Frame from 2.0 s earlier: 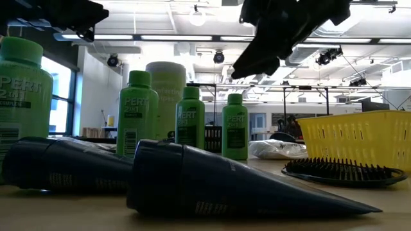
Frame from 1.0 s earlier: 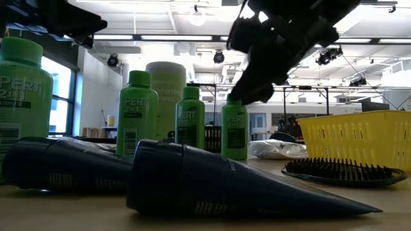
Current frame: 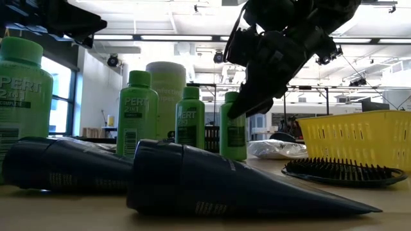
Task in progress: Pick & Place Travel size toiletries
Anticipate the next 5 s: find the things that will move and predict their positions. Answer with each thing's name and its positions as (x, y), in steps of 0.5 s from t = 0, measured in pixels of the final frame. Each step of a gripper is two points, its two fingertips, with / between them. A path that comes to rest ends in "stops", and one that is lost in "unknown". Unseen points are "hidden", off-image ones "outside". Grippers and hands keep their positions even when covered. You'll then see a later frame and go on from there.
small green shampoo bottle: (233, 127) (232, 119) (225, 83) (215, 73) (215, 87) (214, 102) (214, 111) hidden hidden hidden hidden
robot's right gripper: (230, 117)/(228, 122) (231, 115)/(229, 120) (223, 65)/(223, 72) (214, 63)/(216, 68) (210, 88)/(213, 92) (207, 99)/(211, 103) (209, 101)/(214, 105) (209, 97)/(219, 103) (202, 82)/(210, 90) (204, 58)/(209, 65) (207, 49)/(210, 55)

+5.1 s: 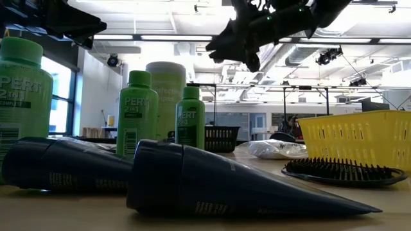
robot's left gripper: (105, 26)/(100, 23) (105, 26)/(100, 22) (105, 26)/(100, 22) (105, 26)/(100, 22) (105, 26)/(100, 23) (107, 28)/(103, 25) (107, 29)/(103, 26) (107, 30)/(103, 27) (106, 35)/(101, 32) stops
robot's right gripper: (207, 49)/(210, 55) (206, 41)/(207, 49) (207, 25)/(206, 34) (206, 23)/(206, 34) (204, 25)/(206, 39) (201, 24)/(205, 45) (195, 71)/(200, 87) (196, 69)/(201, 87) (191, 97)/(198, 113) (186, 118)/(193, 132) (182, 115)/(190, 128)

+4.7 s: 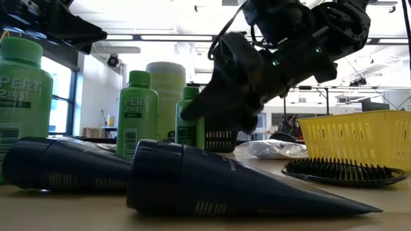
small green shampoo bottle: (190, 125) (191, 125) (191, 126) (191, 123) (197, 97) (211, 66) (217, 83) (220, 95) (218, 101) (216, 106) (214, 117)
robot's right gripper: (183, 115)/(190, 129) (183, 115)/(190, 127) (184, 118)/(188, 125) (185, 119)/(188, 125) (191, 73)/(194, 81) (206, 63)/(210, 69) (216, 89)/(221, 93) (217, 89)/(223, 93) (216, 91)/(221, 96) (212, 100)/(217, 104) (212, 100)/(222, 106)

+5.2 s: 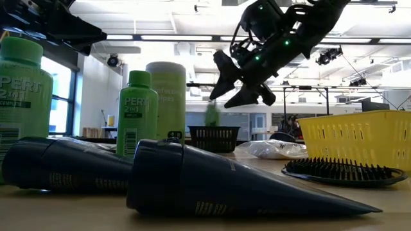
robot's left gripper: (106, 36)/(101, 33) (106, 36)/(101, 32) (106, 36)/(101, 32) (106, 36)/(101, 33) (106, 36)/(101, 33) (106, 36)/(101, 32) (106, 36)/(101, 33) (104, 40)/(100, 37) (108, 27)/(103, 25) (107, 30)/(103, 28) (108, 26)/(104, 23)
robot's right gripper: (211, 97)/(224, 105) (212, 88)/(222, 94) (205, 49)/(208, 59) (204, 46)/(207, 57) (220, 46)/(222, 53) (252, 61)/(253, 62) (261, 64)/(261, 64) (286, 84)/(286, 84) (276, 82)/(276, 82) (280, 83)/(290, 87) (274, 82)/(294, 89)

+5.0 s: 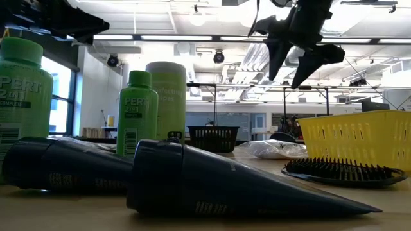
dark blue tube: hidden hidden hidden hidden hidden hidden (293, 117) (289, 74) (322, 71) (346, 87) (357, 101)
robot's right gripper: (274, 82)/(294, 89) (296, 122)/(315, 123) (302, 135)/(320, 134) (306, 156)/(325, 157) (311, 157)/(322, 157) (305, 154)/(315, 154) (285, 120)/(295, 124) (286, 74)/(294, 82) (335, 71)/(339, 81) (361, 88)/(358, 94) (382, 120)/(375, 121)

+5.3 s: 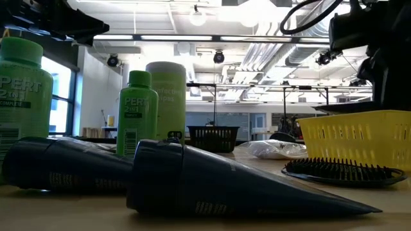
robot's right gripper: (385, 121)/(379, 122) (386, 120)/(376, 123) (380, 119)/(377, 124) (373, 118)/(372, 121) (311, 83)/(311, 83) (259, 56)/(259, 57) (249, 48)/(249, 48) (242, 60)/(244, 63) (256, 91)/(267, 102) (260, 117)/(274, 125) (274, 144)/(288, 148)

